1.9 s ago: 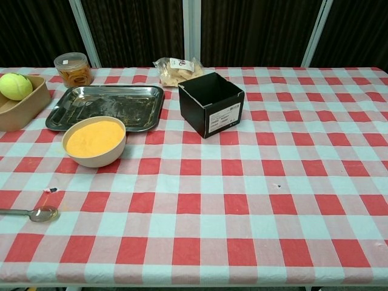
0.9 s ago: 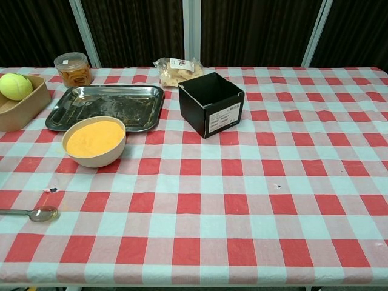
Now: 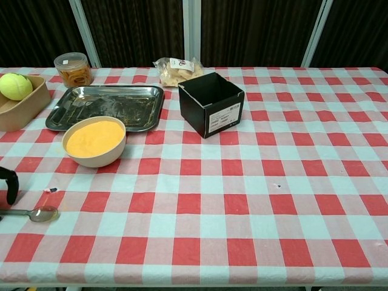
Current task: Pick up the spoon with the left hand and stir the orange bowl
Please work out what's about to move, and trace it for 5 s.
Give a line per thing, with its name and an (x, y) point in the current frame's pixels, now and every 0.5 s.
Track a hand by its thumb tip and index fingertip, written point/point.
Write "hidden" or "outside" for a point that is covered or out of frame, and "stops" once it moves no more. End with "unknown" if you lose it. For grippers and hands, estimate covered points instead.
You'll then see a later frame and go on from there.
clear plastic spoon: (30, 213) (29, 210) (31, 181) (63, 122) (75, 129) (73, 133) (75, 133) (75, 134) (75, 136) (73, 132) (75, 119)
left robot hand: (1, 219)/(11, 204) (3, 212)/(9, 204) (9, 178)/(14, 171) (43, 119)/(48, 113) (57, 124)/(64, 118) (57, 125)/(67, 118) (58, 129)/(67, 119) (60, 134)/(67, 125) (58, 135)/(63, 127) (56, 130)/(59, 123) (58, 112)/(61, 106)

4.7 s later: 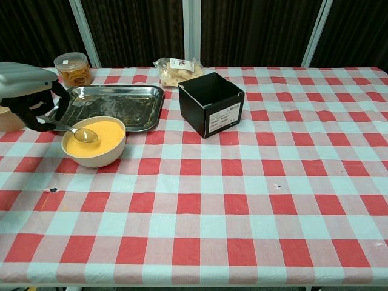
clear plastic spoon: (72, 129) (77, 113) (81, 117) (87, 128) (84, 126) (75, 118) (84, 130) (81, 129) (71, 116) (78, 119) (79, 111)
left robot hand: (55, 126)/(58, 119) (60, 103)/(64, 98) (65, 106)/(71, 100) (74, 120)/(80, 113) (69, 118)/(73, 112) (58, 104)/(62, 99) (69, 121)/(76, 115) (63, 121)/(67, 114) (54, 110)/(57, 104) (61, 103)/(67, 98) (63, 97)/(70, 92)

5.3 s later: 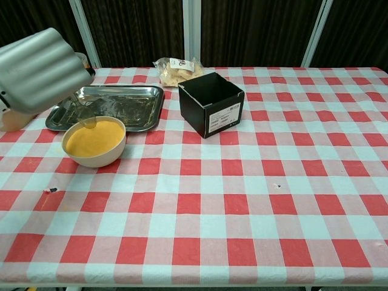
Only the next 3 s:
clear plastic spoon: (79, 107) (76, 114) (76, 117) (84, 105) (93, 97) (97, 106) (97, 112)
left robot hand: (64, 94)/(72, 89) (62, 101)/(69, 96) (62, 104)/(70, 99) (68, 95)/(73, 89) (79, 86)/(83, 80) (78, 83)/(85, 73) (64, 77)/(75, 59)

